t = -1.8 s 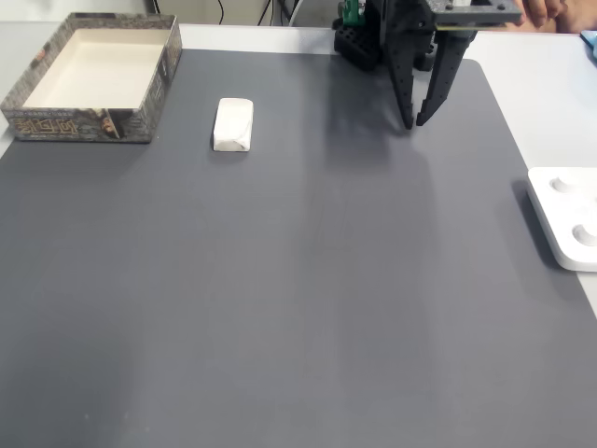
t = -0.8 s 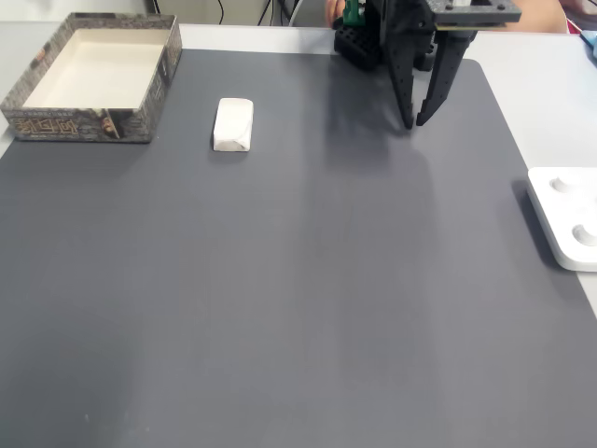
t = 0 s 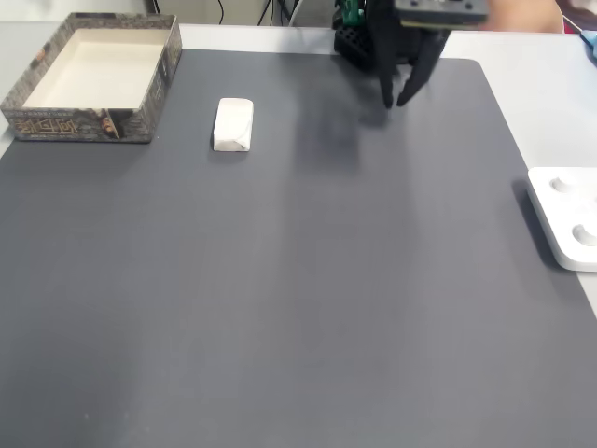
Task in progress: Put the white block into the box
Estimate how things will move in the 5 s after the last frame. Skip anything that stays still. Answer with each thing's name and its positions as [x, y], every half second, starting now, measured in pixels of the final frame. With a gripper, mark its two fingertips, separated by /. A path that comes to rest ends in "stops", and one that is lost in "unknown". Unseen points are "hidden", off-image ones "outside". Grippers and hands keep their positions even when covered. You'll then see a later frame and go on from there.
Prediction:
black robot gripper: [388, 108]/[399, 105] [315, 82]/[325, 81] [261, 84]/[271, 83] [237, 91]/[247, 90] [220, 98]/[230, 96] [207, 103]/[252, 101] [195, 105]/[259, 104] [196, 111]/[257, 110] [206, 124]/[263, 119] [212, 130]/[267, 125] [212, 130]/[257, 128]

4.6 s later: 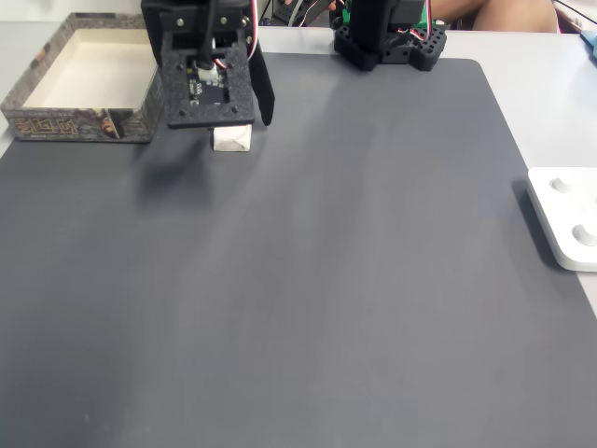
white block: [233, 124] [233, 125] [232, 125] [183, 61] [139, 15] [121, 39] [103, 62] [93, 78] [97, 84] stops
black robot gripper: [212, 130]/[268, 125] [212, 130]/[254, 129] [212, 129]/[253, 129] [164, 61]/[205, 67] [121, 12]/[162, 21] [103, 37]/[144, 44] [85, 61]/[125, 67] [75, 77]/[114, 82] [76, 80]/[128, 84] [49, 43]/[121, 55] outside

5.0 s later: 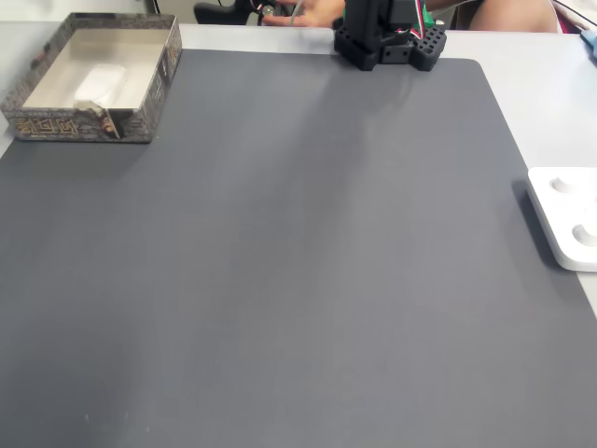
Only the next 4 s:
black robot gripper: outside [224, 9]/[301, 29] [390, 62]/[429, 63] [423, 100]/[438, 98] [424, 130]/[435, 126] [420, 131]/[431, 127] [411, 129]/[422, 125] [407, 129]/[417, 125] [405, 129]/[415, 125]

